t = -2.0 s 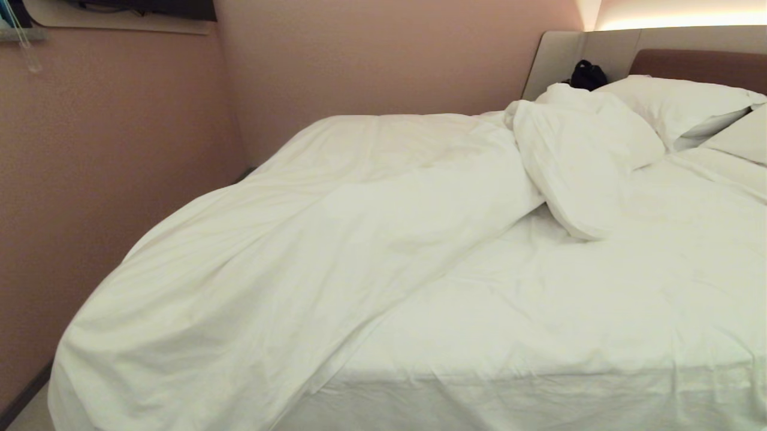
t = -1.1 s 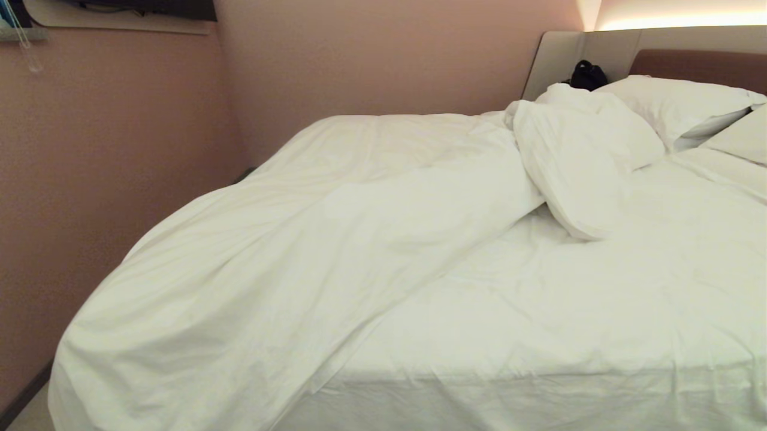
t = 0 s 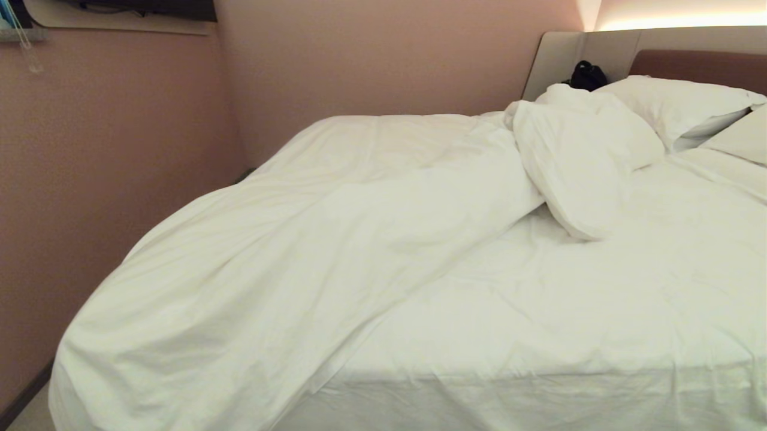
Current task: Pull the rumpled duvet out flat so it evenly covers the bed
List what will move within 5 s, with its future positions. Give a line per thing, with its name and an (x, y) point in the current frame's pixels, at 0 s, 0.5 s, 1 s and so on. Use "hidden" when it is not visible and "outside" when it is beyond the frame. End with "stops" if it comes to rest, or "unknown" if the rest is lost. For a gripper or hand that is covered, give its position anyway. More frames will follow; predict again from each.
robot's right gripper: outside outside outside outside outside outside outside outside (714, 209) (637, 175) (600, 178)

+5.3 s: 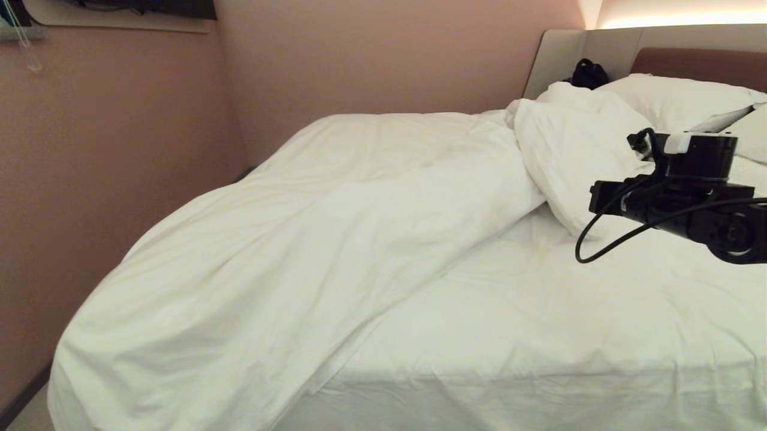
robot's right gripper: (589, 187) (581, 195) (580, 198) (574, 200) (559, 204) (554, 210) (549, 216) (556, 211) stops

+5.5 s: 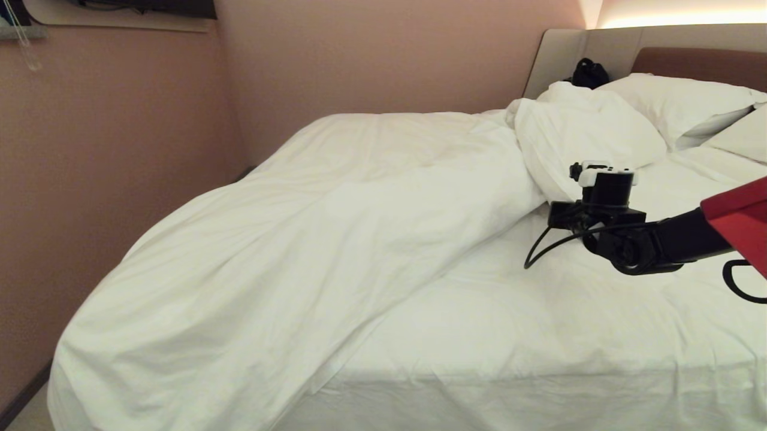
white duvet: (342, 233) (343, 233) (347, 232) (353, 230) (358, 228) (361, 227) (365, 227) (367, 227) stops
robot's right gripper: (560, 204) (567, 193) (584, 171) (635, 132) (706, 90) outside outside outside stops

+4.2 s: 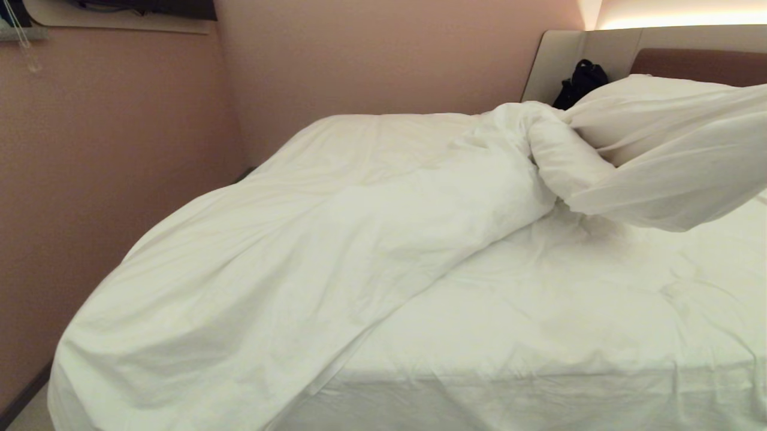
white duvet: (370, 229) (371, 230) (373, 231) (373, 232) (373, 233) (373, 234) (379, 245) stops
robot's right gripper: outside outside outside outside outside outside outside outside (707, 155) (723, 173) (697, 183)

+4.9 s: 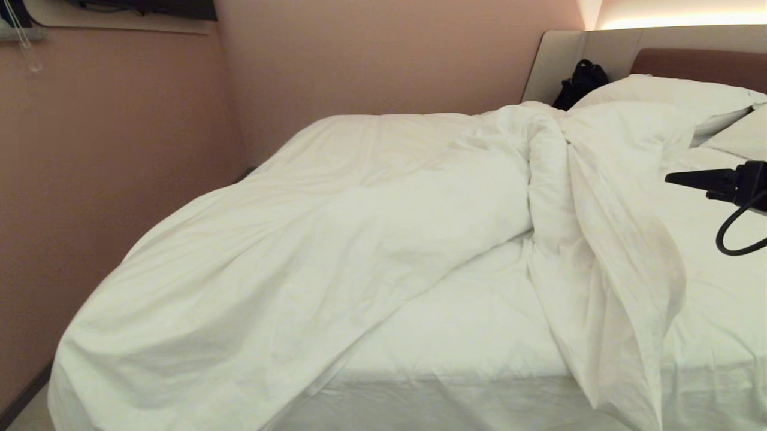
robot's right gripper: (699, 182) (693, 187) (697, 193) (715, 203) (719, 220) (697, 241) (683, 262) (658, 272) (651, 276) stops

